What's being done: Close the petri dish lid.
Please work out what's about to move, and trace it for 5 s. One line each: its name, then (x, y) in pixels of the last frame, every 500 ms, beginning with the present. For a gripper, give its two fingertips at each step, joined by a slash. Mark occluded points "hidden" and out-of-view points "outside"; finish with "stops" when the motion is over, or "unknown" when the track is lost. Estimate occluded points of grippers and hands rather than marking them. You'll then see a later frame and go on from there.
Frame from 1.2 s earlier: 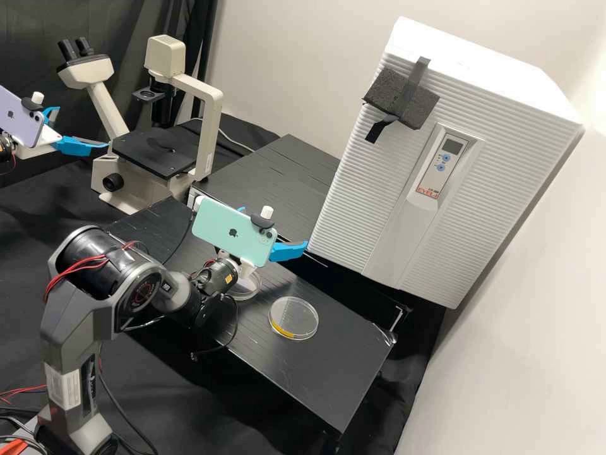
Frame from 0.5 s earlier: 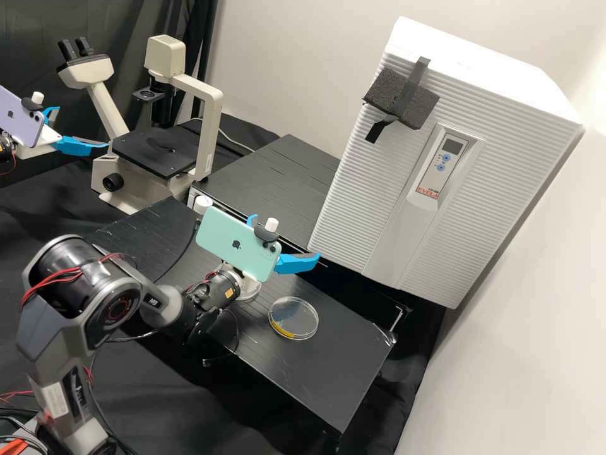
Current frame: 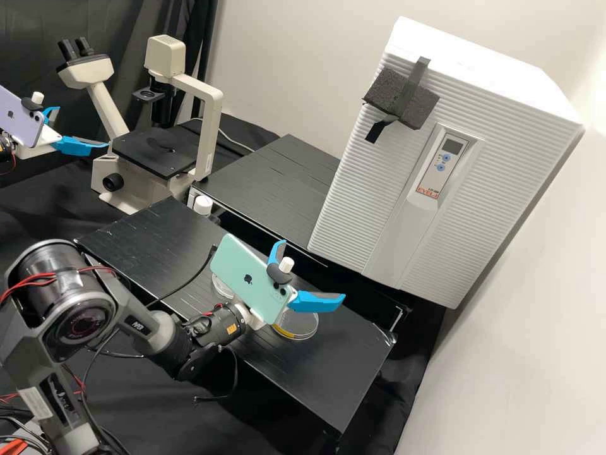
clear petri dish lid with yellow tape: (294, 318) (294, 318) (294, 318) (294, 318) (294, 318) (294, 318) (294, 317) (293, 316) (288, 312) (268, 297) (248, 281)
robot's right gripper: (341, 301)/(285, 244) (336, 325)/(282, 264) (327, 338)/(275, 277) (324, 343)/(272, 284) (322, 345)/(270, 287) (318, 335)/(276, 290) (316, 333)/(274, 289) (316, 333)/(274, 289) (316, 328)/(273, 282) (282, 268)/(229, 230) (265, 265)/(211, 233)

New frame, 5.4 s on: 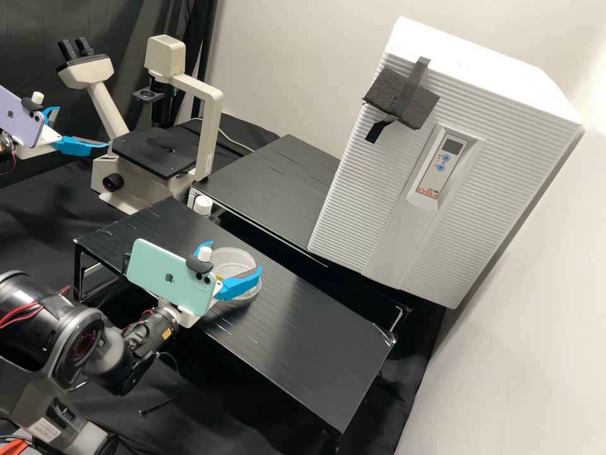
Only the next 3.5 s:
clear petri dish lid with yellow tape: (232, 268) (236, 273) (244, 275) (247, 269) (233, 262) (237, 271) (238, 275) (239, 276)
robot's right gripper: (259, 272)/(205, 242) (263, 279)/(210, 247) (270, 283)/(219, 250) (274, 278)/(223, 244) (260, 268)/(206, 236) (261, 278)/(209, 247) (265, 281)/(213, 249) (264, 282)/(213, 250)

